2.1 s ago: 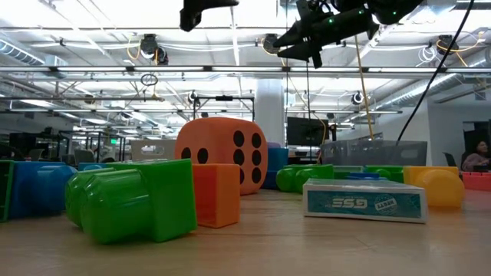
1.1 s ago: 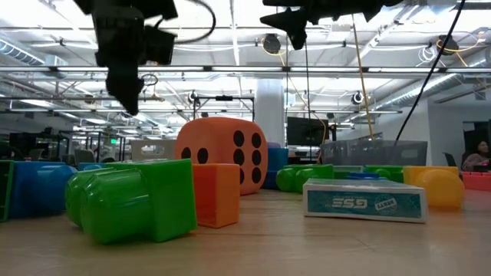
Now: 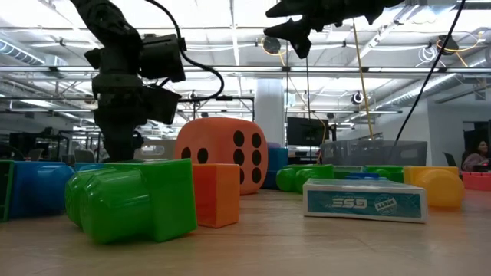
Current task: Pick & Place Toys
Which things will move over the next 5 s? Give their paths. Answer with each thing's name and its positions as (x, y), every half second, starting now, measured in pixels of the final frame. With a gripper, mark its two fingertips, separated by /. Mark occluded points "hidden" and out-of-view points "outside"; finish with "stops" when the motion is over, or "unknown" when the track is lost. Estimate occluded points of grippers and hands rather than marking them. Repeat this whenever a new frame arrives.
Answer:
light blue toy block: (98, 175) (95, 175) (93, 166) (102, 151) (159, 105) (183, 96) (176, 123) hidden hidden hidden hidden
robot's left gripper: (123, 179)/(121, 168) (105, 180)/(103, 168) (103, 173)/(102, 168) (121, 156)/(121, 154) (191, 90)/(191, 89) (190, 93)/(191, 93) (190, 135)/(191, 134) (182, 102)/(184, 101) outside outside outside
robot's right gripper: (267, 10)/(266, 27) (267, 10)/(266, 26) (267, 10)/(266, 27) (267, 10)/(266, 26) (267, 9)/(265, 25) (265, 16)/(265, 31) (264, 24)/(265, 36) stops

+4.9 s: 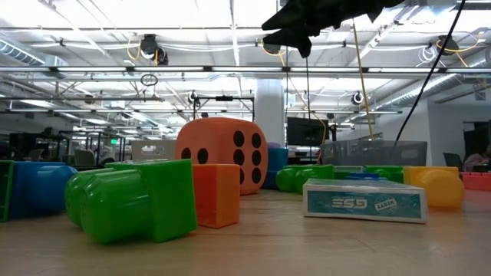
robot's left gripper: outside outside outside outside outside outside outside outside (228, 33)/(230, 30) (227, 24)/(227, 20) outside
robot's right gripper: (264, 24)/(265, 36) (264, 24)/(265, 36) (264, 24)/(265, 36) (264, 24)/(265, 36) (264, 24)/(265, 36) (264, 24)/(265, 36) (264, 24)/(265, 36) (264, 24)/(265, 36) (264, 24)/(265, 36) (261, 14)/(263, 27) outside/(260, 2)

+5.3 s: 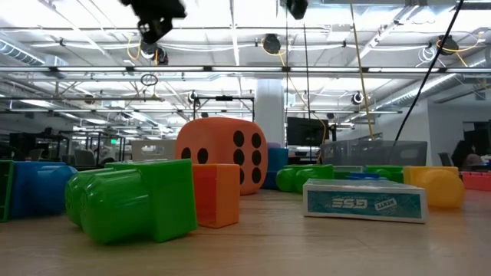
yellow toy block: hidden hidden hidden hidden hidden hidden hidden hidden hidden (298, 32) (300, 10)
robot's left gripper: (185, 20)/(184, 15) (179, 27)/(178, 22) (187, 38)/(187, 33) (194, 40)/(194, 35) (197, 53)/(198, 33) (199, 53)/(201, 29) (199, 53)/(201, 29) (199, 53)/(201, 29) (199, 53)/(201, 29) (214, 33)/(214, 7) outside
robot's right gripper: outside (334, 13)/(328, 24) (384, 43)/(378, 56) (405, 107)/(396, 114) (402, 144)/(396, 147) (400, 162)/(397, 162) (401, 173)/(400, 172) (394, 171)/(393, 171) (371, 157)/(374, 160) (299, 59)/(301, 72) outside/(292, 11)

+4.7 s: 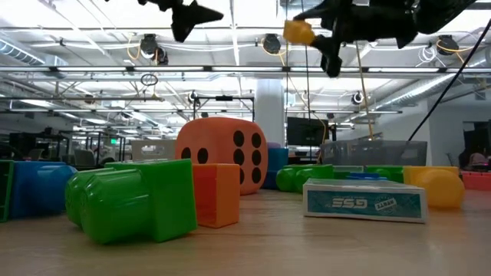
yellow toy block: (298, 32) (301, 3) hidden hidden hidden hidden hidden hidden (176, 80) (177, 123) (179, 136)
robot's left gripper: (223, 16)/outside outside outside outside outside outside outside outside (174, 82)/(174, 82) (179, 116)/(179, 116) (182, 138)/(182, 138)
robot's right gripper: (293, 16)/(291, 33) outside/(289, 3) outside outside outside outside outside outside (292, 6)/(288, 29) (284, 18)/(282, 41) (284, 21)/(283, 44)

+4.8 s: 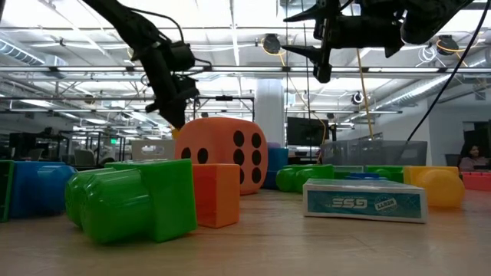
red toy block: (478, 182) (478, 182) (478, 182) (478, 182) (478, 182) (478, 182) (478, 182) (478, 182) (478, 182) (477, 182) (435, 172)
robot's left gripper: (184, 132)/(184, 132) (181, 139)/(183, 138) (189, 117)/(193, 115) (197, 59)/(199, 52) (206, 36)/(206, 28) (210, 29)/(210, 21) (212, 30)/(211, 22) (215, 26)/(215, 18) stops
robot's right gripper: (284, 19)/(282, 42) (284, 25)/(283, 48) (284, 25)/(283, 48) (290, 10)/(286, 36) outside (378, 38)/(391, 50) (459, 108)/(474, 108) (468, 148)/(481, 147) (475, 169)/(487, 167) (471, 179)/(484, 178) (440, 174)/(449, 176)

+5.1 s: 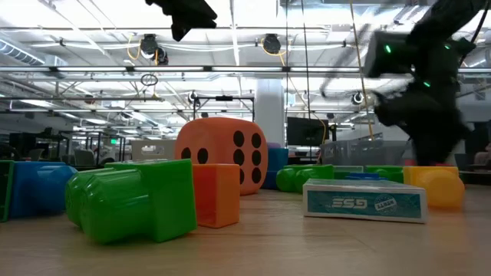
red toy block: (428, 171) (301, 52) (293, 33) (292, 27) (291, 27) (291, 28) (284, 27) (266, 22) (248, 16) (216, 70) (186, 120)
green toy block: (384, 176) (368, 175) stops
robot's left gripper: (216, 27)/(216, 18) (227, 22)/(228, 12) (280, 15)/(280, 1) (288, 39)/(288, 11) (289, 37)/(291, 10) (290, 42)/(292, 16) (291, 35)/(291, 21) (287, 27)/(286, 13) (251, 25)/(250, 13) (195, 96)/(200, 90) (178, 129)/(183, 127)
robot's right gripper: (419, 166)/(427, 169) (293, 35)/(296, 50) (290, 19)/(290, 34) (290, 15)/(290, 30) (290, 15)/(290, 29) (290, 10)/(290, 25) (287, 13)/(286, 29) outside/(289, 22) outside/(296, 21) (299, 3)/(296, 24) (297, 8)/(296, 29)

